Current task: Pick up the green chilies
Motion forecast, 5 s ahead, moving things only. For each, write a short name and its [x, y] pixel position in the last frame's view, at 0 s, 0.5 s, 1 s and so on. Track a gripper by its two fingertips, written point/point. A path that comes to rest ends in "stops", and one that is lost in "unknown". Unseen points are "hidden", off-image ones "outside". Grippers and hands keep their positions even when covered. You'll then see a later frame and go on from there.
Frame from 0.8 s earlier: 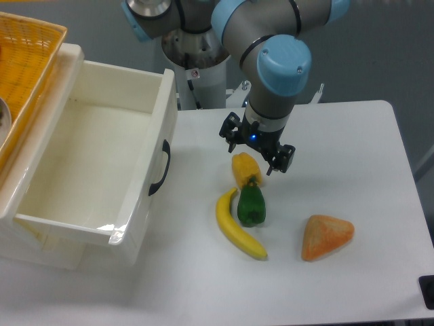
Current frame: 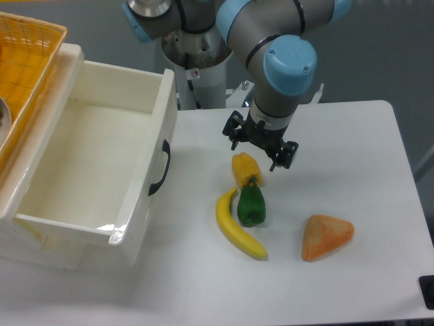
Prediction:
gripper: [270, 167]/[234, 148] [269, 167]/[232, 154] [275, 174]/[238, 168] [272, 189]/[237, 186] [272, 197]/[237, 194] [272, 202]/[238, 199] [270, 203]/[237, 199] [267, 206]/[234, 203] [258, 208]/[240, 206] [260, 210]/[247, 209] [264, 206]/[250, 203]

